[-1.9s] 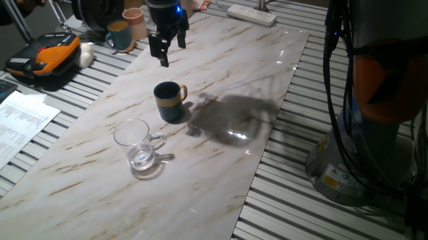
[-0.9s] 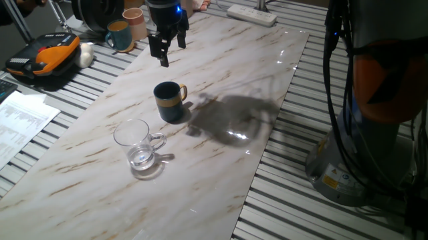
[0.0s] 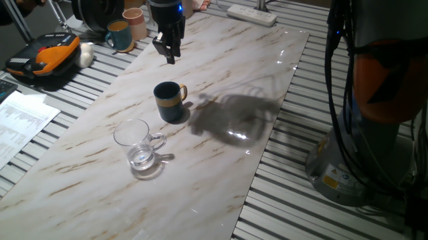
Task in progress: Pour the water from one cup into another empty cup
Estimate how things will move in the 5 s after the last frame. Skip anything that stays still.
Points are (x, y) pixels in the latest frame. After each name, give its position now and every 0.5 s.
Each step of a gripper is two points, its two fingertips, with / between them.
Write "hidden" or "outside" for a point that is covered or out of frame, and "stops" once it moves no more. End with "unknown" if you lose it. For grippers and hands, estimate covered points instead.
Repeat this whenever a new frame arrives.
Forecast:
gripper: (170, 63)/(176, 56) (173, 60)/(174, 59) (174, 60)/(174, 60) (174, 60)/(174, 60) (173, 61)/(173, 61) (171, 65)/(171, 65) (168, 69)/(168, 69) (165, 74)/(165, 74) (161, 83)/(161, 83) (158, 88)/(158, 88) (156, 97)/(156, 97)

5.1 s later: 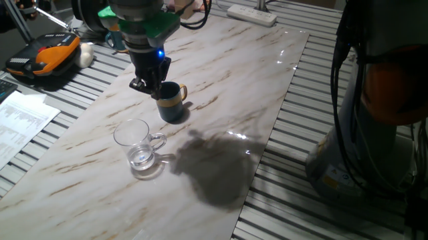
gripper: (156, 97)/(156, 97) (156, 100)/(156, 100) (157, 104)/(157, 104) (158, 107)/(158, 107) stops

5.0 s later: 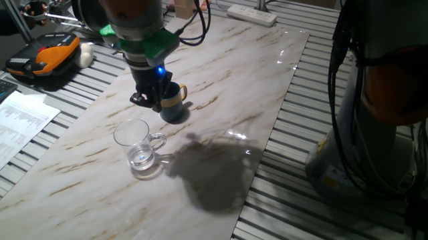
gripper: (157, 110)/(157, 110) (151, 113)/(151, 113) (146, 110)/(146, 110) (142, 107)/(142, 107) (139, 104)/(139, 104) (135, 99)/(135, 99) (134, 99)/(134, 99) (134, 100)/(134, 100) (134, 100)/(134, 100) (130, 104)/(130, 104) (123, 111)/(123, 111)

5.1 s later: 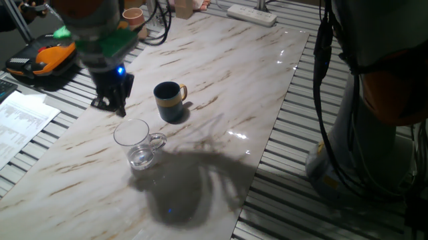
gripper: (121, 114)/(121, 114) (120, 126)/(120, 126) (120, 135)/(120, 135) (118, 140)/(118, 140) (117, 142)/(117, 142) stops

